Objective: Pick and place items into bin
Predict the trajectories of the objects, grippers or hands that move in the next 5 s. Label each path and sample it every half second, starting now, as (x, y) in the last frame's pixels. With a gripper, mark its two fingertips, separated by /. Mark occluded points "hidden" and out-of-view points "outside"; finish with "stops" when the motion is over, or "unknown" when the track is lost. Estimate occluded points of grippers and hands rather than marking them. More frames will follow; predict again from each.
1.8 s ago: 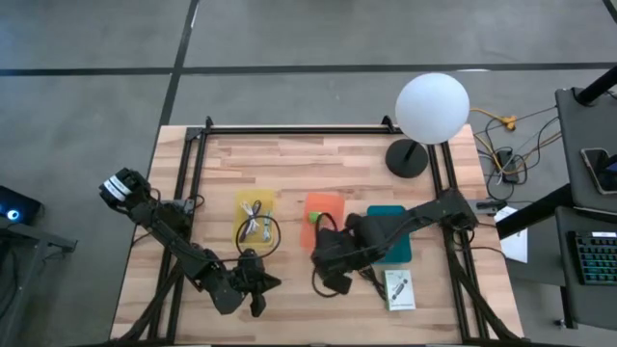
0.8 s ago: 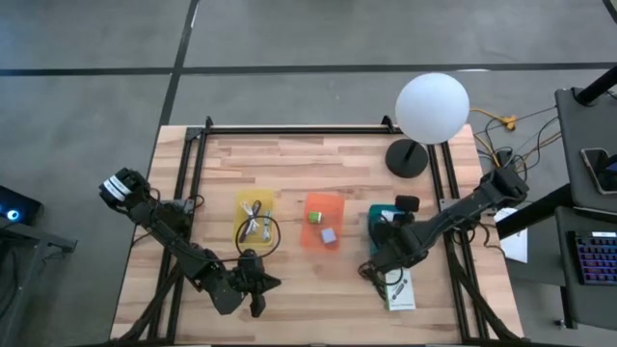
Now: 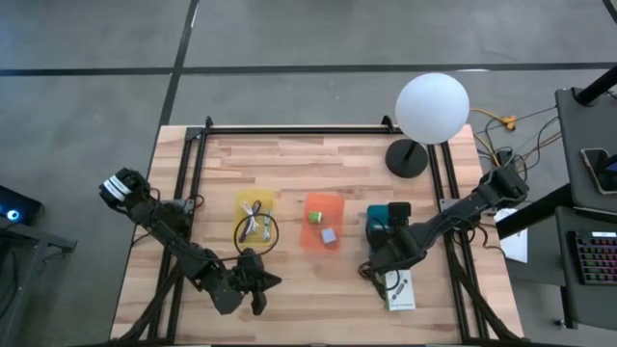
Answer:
white booklet with product picture: (399, 290) (399, 290) (399, 290) (399, 290) (399, 290) (399, 290) (399, 290) (399, 290) (387, 292) (359, 296) (331, 301)
bundled black cable: (372, 280) (372, 280) (372, 280) (372, 280) (372, 280) (372, 280) (372, 280) (372, 280) (370, 280) (364, 280) (358, 280)
robot's left gripper: (281, 279)/(281, 279) (281, 279)/(281, 279) (281, 279)/(281, 279) (280, 282)/(280, 282) (280, 284)/(280, 284) (280, 288)/(280, 288) (279, 296)/(279, 296) stops
robot's right gripper: (393, 233)/(393, 226) (407, 253)/(407, 241) (400, 305)/(403, 292) (389, 325)/(397, 315) (379, 345)/(391, 341) (349, 325)/(359, 322) (358, 313)/(366, 312) (417, 293)/(429, 289) (420, 289)/(422, 288) (368, 303)/(369, 303) (360, 307)/(363, 305)

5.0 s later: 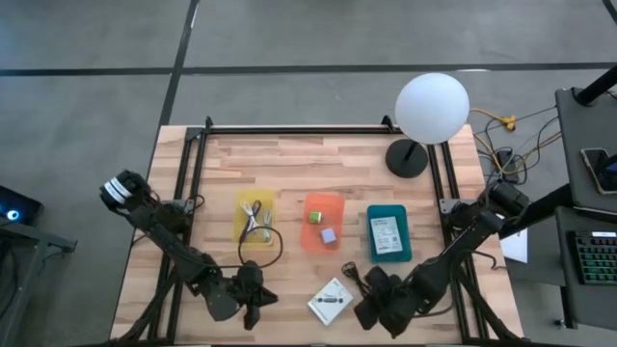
white booklet with product picture: (331, 301) (331, 301) (330, 300) (327, 299) (326, 298) (325, 298) (323, 299) (320, 300) (313, 301) (311, 293) (341, 269)
robot's left gripper: (278, 298)/(278, 299) (292, 296)/(293, 300) (306, 298)/(306, 298) (310, 298)/(310, 298) (309, 298)/(309, 299) (306, 297)/(306, 298) (302, 300)/(303, 301) (301, 302)/(301, 303) (300, 304)/(300, 304) (305, 304)/(305, 304) (304, 292)/(304, 293)
robot's right gripper: (360, 307)/(363, 305) (344, 329)/(350, 324) (350, 315)/(351, 314) (341, 306)/(342, 305) (337, 304)/(337, 303) (343, 319)/(348, 315) (330, 304)/(341, 303) (331, 293)/(343, 293) (318, 293)/(329, 291) (312, 300)/(317, 298) (342, 280)/(344, 280)

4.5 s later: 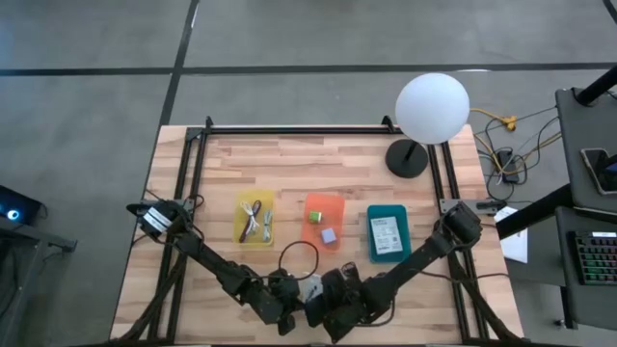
white booklet with product picture: (311, 293) (341, 269) (398, 249) (391, 236) stops
bundled black cable: (358, 280) hidden (358, 280) (358, 280) (358, 280) (358, 280) (358, 280) (357, 281) (357, 281) (356, 281) (343, 281)
robot's left gripper: (305, 304)/(305, 304) (304, 292)/(304, 293) (304, 295)/(304, 295) (306, 299)/(306, 299) (306, 297)/(306, 298) (305, 296)/(305, 297) (305, 296)/(305, 297) (302, 302)/(302, 302) (298, 297)/(298, 298) (290, 291)/(290, 291) (286, 291)/(286, 291)
robot's right gripper: (312, 300)/(317, 298) (342, 280)/(344, 280) (398, 245)/(399, 245) (386, 238)/(387, 238) (386, 229)/(388, 229) (385, 233)/(395, 232) (371, 266)/(378, 257) (359, 304)/(366, 295) (362, 291)/(369, 283) (353, 285)/(361, 277) (346, 289)/(350, 285)

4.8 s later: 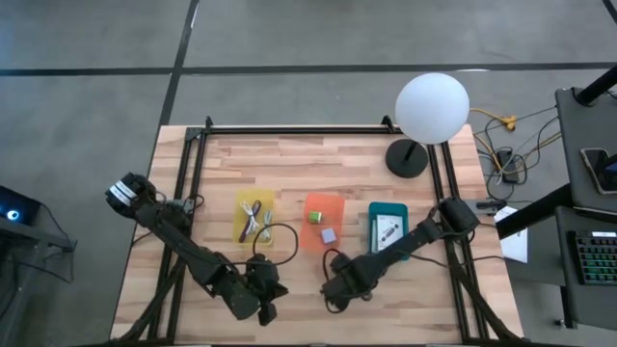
bundled black cable: (356, 281) (324, 281) (297, 269) (275, 237) (257, 212) stops
robot's left gripper: (288, 290)/(288, 290) (277, 277)/(277, 277) (241, 254)/(241, 255) (225, 241)/(227, 243) (218, 234)/(223, 240) (219, 235)/(224, 241) (237, 257)/(241, 263) (261, 275)/(262, 283) (285, 270)/(284, 278) (256, 216)/(256, 223) (245, 195)/(244, 200)
robot's right gripper: (350, 287)/(356, 280) (335, 294)/(335, 293) (269, 259)/(270, 259) (242, 224)/(243, 224) (254, 208)/(257, 207) (250, 209)/(259, 207) (261, 241)/(269, 233) (293, 285)/(296, 274) (321, 303)/(325, 290) (330, 261)/(334, 251) (345, 205)/(350, 198)

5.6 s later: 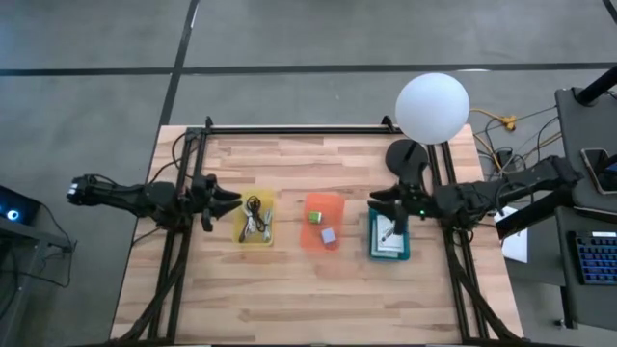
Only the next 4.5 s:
robot's left gripper: (242, 196)/(242, 202) (237, 187)/(238, 192) (236, 186)/(237, 191) (238, 187)/(239, 192) (231, 183)/(231, 188) (230, 182)/(230, 186) (236, 185)/(237, 190) stops
robot's right gripper: (365, 201)/(367, 194) (372, 198)/(371, 192) (387, 190)/(386, 183) (394, 185)/(394, 178) stops

